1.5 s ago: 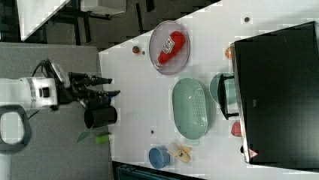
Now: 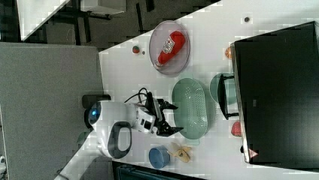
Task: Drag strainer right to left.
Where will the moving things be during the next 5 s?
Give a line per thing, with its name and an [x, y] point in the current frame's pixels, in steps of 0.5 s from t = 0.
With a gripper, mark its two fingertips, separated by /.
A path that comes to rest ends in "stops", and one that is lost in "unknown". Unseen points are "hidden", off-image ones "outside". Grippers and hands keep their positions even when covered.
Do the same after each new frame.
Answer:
green oval strainer: [190, 108] [189, 108] [185, 109] [178, 110] [171, 111] [161, 111] [151, 111] [144, 111] [137, 111] [132, 112] [131, 113]
black robot gripper: [178, 108]/[183, 128] [182, 101]/[186, 121] [181, 99]/[184, 119] [176, 101]/[179, 120] [170, 102]/[172, 120] [159, 101]/[161, 119] [148, 101]/[149, 118] [142, 101]/[143, 117] [135, 101]/[137, 117] [132, 104]/[134, 120] [124, 101]/[129, 118]

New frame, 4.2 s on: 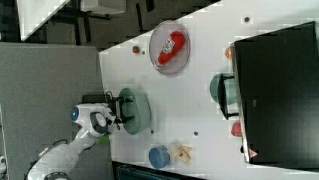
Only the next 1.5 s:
black robot gripper: [133, 100]/[135, 117] [131, 106]/[133, 122] [120, 95]/[126, 114] [104, 79]/[117, 101]

